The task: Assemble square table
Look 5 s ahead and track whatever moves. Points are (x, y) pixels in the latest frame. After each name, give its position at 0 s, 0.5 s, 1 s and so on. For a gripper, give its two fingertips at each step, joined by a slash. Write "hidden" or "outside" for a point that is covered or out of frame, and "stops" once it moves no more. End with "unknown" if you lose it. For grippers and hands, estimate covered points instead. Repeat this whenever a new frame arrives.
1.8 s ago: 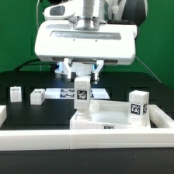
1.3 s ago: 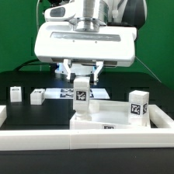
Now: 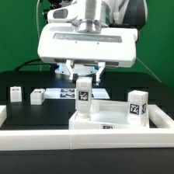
white table leg: (84, 98) (84, 102) (84, 103) (85, 103) (85, 103) (85, 103) (85, 103) (85, 103) (84, 103) (83, 103) (83, 103)
gripper: (77, 84)/(91, 85) (79, 87)/(93, 88) (77, 89)/(92, 90) (78, 89)/(92, 90) (69, 90)/(101, 93) (69, 90)/(101, 93) (68, 86)/(101, 88) (74, 92)/(105, 93) (67, 91)/(99, 91) (74, 92)/(91, 92) (76, 92)/(90, 92)

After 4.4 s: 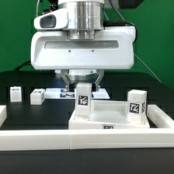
white table leg: (83, 103) (83, 103) (85, 103) (91, 103) (97, 104) (99, 104) (99, 104) (99, 104) (99, 104) (98, 104) (97, 104)
white square tabletop: (110, 116) (110, 116) (112, 116) (113, 115) (113, 113) stops
white table leg: (137, 108) (137, 108) (139, 108) (143, 105) (145, 103) stops
gripper: (69, 92)/(96, 92) (76, 92)/(90, 92) (78, 92)/(90, 93) (86, 92)/(94, 94) (94, 92)/(96, 95) (94, 92)/(97, 96) (88, 92)/(106, 95) (84, 93)/(111, 95) (85, 94)/(116, 95) (82, 96)/(113, 95) (89, 96)/(103, 96)

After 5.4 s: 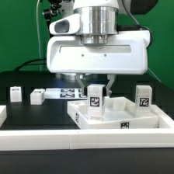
white table leg: (96, 104) (97, 104) (99, 105) (98, 105) (101, 106) (101, 106) (101, 106) (100, 106) (99, 106) (98, 106) (105, 106)
white square tabletop: (112, 113) (110, 113) (109, 113) (111, 114) (111, 114) (111, 114) (111, 114) (111, 114) (111, 114) (111, 114) (105, 114)
white table leg: (143, 103) (143, 102) (142, 101) (144, 102) (144, 102) (144, 102) (144, 102) (144, 102) (144, 102) (144, 102) (138, 99)
gripper: (89, 96)/(103, 96) (92, 96)/(102, 97) (96, 96)/(99, 98) (95, 96)/(97, 98) (90, 94)/(105, 98) (86, 95)/(112, 96) (82, 94)/(114, 95) (83, 96)/(116, 96) (92, 96)/(106, 96) (91, 96)/(105, 96) (99, 96)/(108, 98)

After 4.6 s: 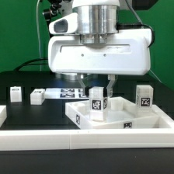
white table leg: (98, 106) (107, 107) (115, 107) (118, 108) (119, 108) (119, 108) (119, 108) (119, 108) (119, 108) (118, 108) (120, 108)
white square tabletop: (111, 114) (104, 114) (99, 115) stops
white table leg: (144, 102) (137, 99) (130, 96) (130, 96) (130, 96) (130, 96) (130, 96) (130, 96) (130, 96) (129, 96) (127, 95)
gripper: (91, 96)/(104, 97) (102, 96)/(110, 98) (110, 96)/(113, 99) (107, 94)/(118, 99) (102, 93)/(125, 97) (99, 94)/(129, 96) (96, 95)/(129, 95) (100, 97)/(133, 97) (108, 98)/(128, 98) (111, 98)/(125, 99) (116, 98)/(126, 100)

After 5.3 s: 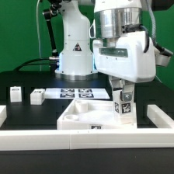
white table leg: (123, 108) (126, 109) (129, 109) (131, 110) (131, 110) (131, 110) (130, 110) (128, 109) (127, 109) (131, 109) (135, 109)
white square tabletop: (100, 116) (102, 116) (103, 117) (103, 117) (103, 117) (103, 117) (103, 117) (102, 116) (102, 116) (105, 117) (107, 118)
white table leg: (126, 95) (128, 95) (129, 95) (129, 95) (129, 95) (129, 95) (129, 95) (130, 95) (130, 95) (128, 95) (127, 95)
gripper: (119, 97)/(125, 100) (125, 97)/(126, 100) (126, 96)/(128, 101) (125, 96)/(137, 102) (118, 97)/(142, 101) (115, 97)/(147, 99) (114, 97)/(146, 98) (115, 97)/(136, 97) (119, 97)/(134, 98) (125, 96)/(138, 98) (134, 96)/(142, 99)

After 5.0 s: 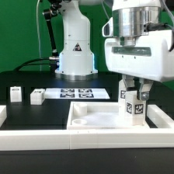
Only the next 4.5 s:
white table leg: (135, 109) (138, 109) (140, 110) (139, 110) (139, 110) (139, 110) (139, 110) (139, 110) (137, 110) (132, 109)
white square tabletop: (107, 118) (110, 117) (113, 116) (113, 116) (113, 116) (113, 116) (113, 116) (113, 116) (111, 116) (109, 116)
white table leg: (127, 95) (133, 95) (139, 95) stops
gripper: (134, 96)/(142, 99) (137, 96)/(142, 99) (145, 97)/(143, 99) (146, 96)/(145, 101) (140, 96)/(152, 101) (134, 96)/(159, 100) (128, 97)/(161, 99) (128, 99)/(155, 100) (132, 99)/(147, 100) (124, 99)/(137, 100)

